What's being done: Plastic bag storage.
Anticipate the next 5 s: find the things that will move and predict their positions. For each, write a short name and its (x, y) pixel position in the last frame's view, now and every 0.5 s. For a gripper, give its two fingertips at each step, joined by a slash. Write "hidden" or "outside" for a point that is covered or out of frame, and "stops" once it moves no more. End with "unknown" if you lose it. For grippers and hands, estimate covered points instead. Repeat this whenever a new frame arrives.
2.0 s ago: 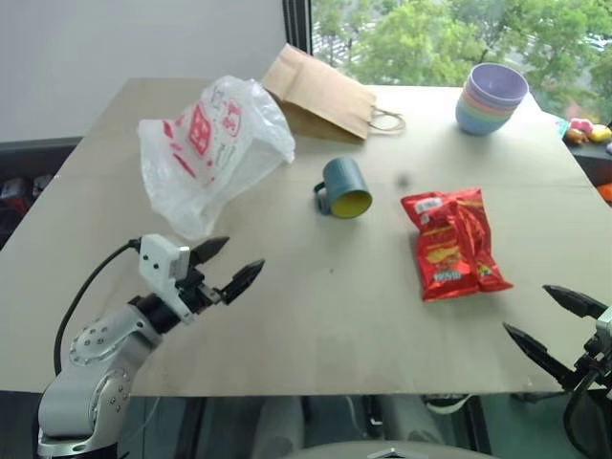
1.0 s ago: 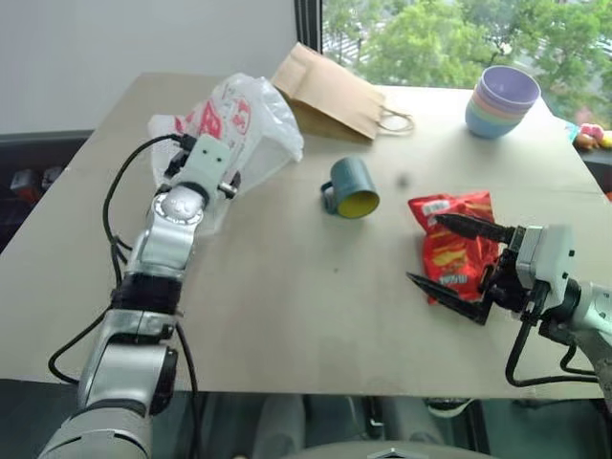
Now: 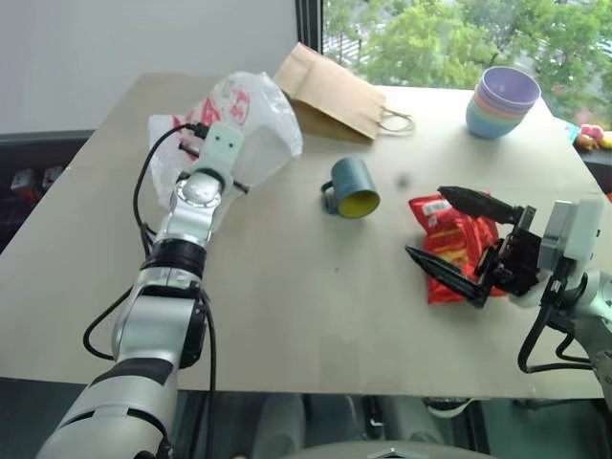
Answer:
white plastic bag with red print: (223, 144) (235, 165) (242, 172) (257, 172) (303, 172) (301, 190) (299, 195) (299, 193) (301, 191) (313, 192) (319, 195)
teal mug with yellow interior: (348, 188) (348, 188) (348, 188) (365, 224) (373, 209) (365, 205) (334, 197) (305, 186) (289, 175) hidden hidden
left gripper: (218, 131)/(228, 136) (233, 135)/(241, 139) (243, 138)/(250, 141) (275, 119)/(277, 124) (301, 90)/(302, 94) (314, 119)/(316, 122) (318, 129)/(320, 133) (306, 134)/(308, 138) (298, 137)/(299, 141) (318, 130)/(320, 134) (323, 137)/(324, 140)
right gripper: (404, 247)/(437, 188) (378, 228)/(406, 182) (344, 197)/(357, 173) (374, 224)/(374, 197) (382, 212)/(384, 181) (371, 204)/(375, 179) (334, 197)/(339, 175) (311, 188)/(324, 162) (365, 206)/(401, 168) (464, 257)/(502, 227) (478, 245)/(481, 239)

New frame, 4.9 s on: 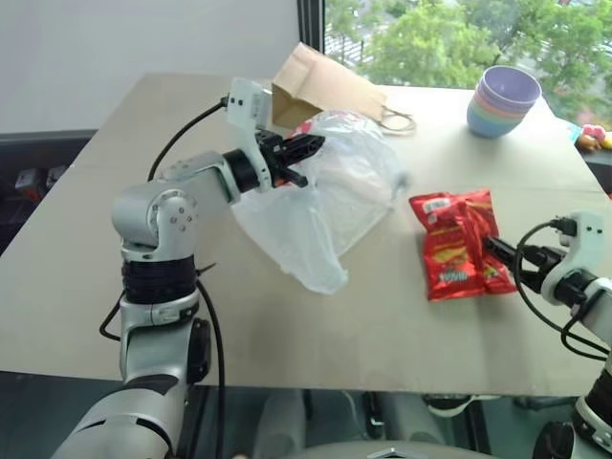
white plastic bag with red print: (319, 195) (314, 195) (314, 196) (309, 194) (299, 193) (290, 185) (293, 183) (295, 183) (291, 183) (291, 182) (288, 175)
red snack packet: (461, 245) (447, 249) (447, 247) (367, 236) (327, 222) (291, 197) (284, 194) (286, 195) (283, 199) (286, 201) (281, 194)
left gripper: (323, 137)/(324, 141) (320, 136)/(321, 140) (319, 139)/(320, 142) (321, 129)/(322, 133) (315, 138)/(316, 142) (314, 147)/(316, 151) (310, 138)/(311, 142) (312, 139)/(313, 143) (276, 192)/(291, 209) (261, 260)/(287, 274) (273, 233)/(279, 235)
right gripper: (483, 243)/(486, 237) (447, 258)/(452, 253) (453, 257)/(457, 252) (380, 242)/(383, 237) (337, 220)/(340, 214) (294, 180)/(298, 173) (326, 203)/(351, 177) (357, 178)/(379, 157) (377, 167)/(388, 156) (382, 167)/(387, 159) (380, 154)/(385, 147)

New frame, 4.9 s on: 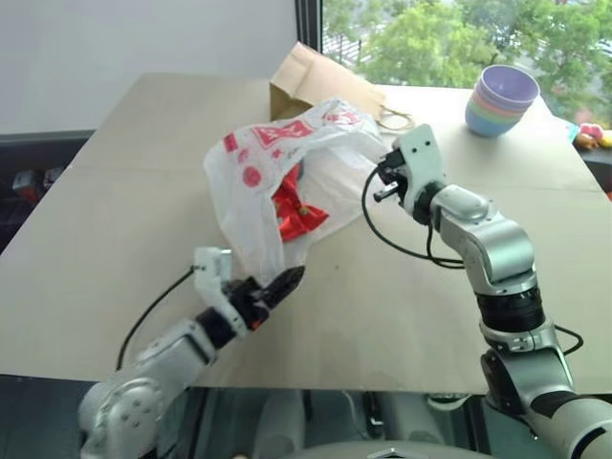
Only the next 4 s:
white plastic bag with red print: (292, 180) (272, 158) (301, 107) (306, 147) (310, 187) (313, 219) (304, 226) (294, 233) (287, 238)
teal mug with yellow interior: (290, 166) (291, 165) (327, 191) hidden hidden hidden hidden hidden hidden
red snack packet: (286, 200) (260, 171) (251, 158) hidden hidden hidden hidden hidden hidden
left gripper: (298, 267)/(305, 268) (170, 99)/(177, 103) (132, 0)/(140, 0) (163, 89)/(181, 98) (194, 178)/(222, 195) (221, 256)/(254, 284) (205, 258)/(243, 271) (185, 267)/(224, 281) (162, 275)/(200, 292)
right gripper: (379, 166)/(384, 159) (385, 105)/(389, 99) (473, 0)/(477, 0) (470, 106)/(484, 95) (467, 212)/(492, 189) (469, 310)/(499, 275) (468, 315)/(498, 278) (455, 310)/(483, 273) (440, 301)/(466, 264)

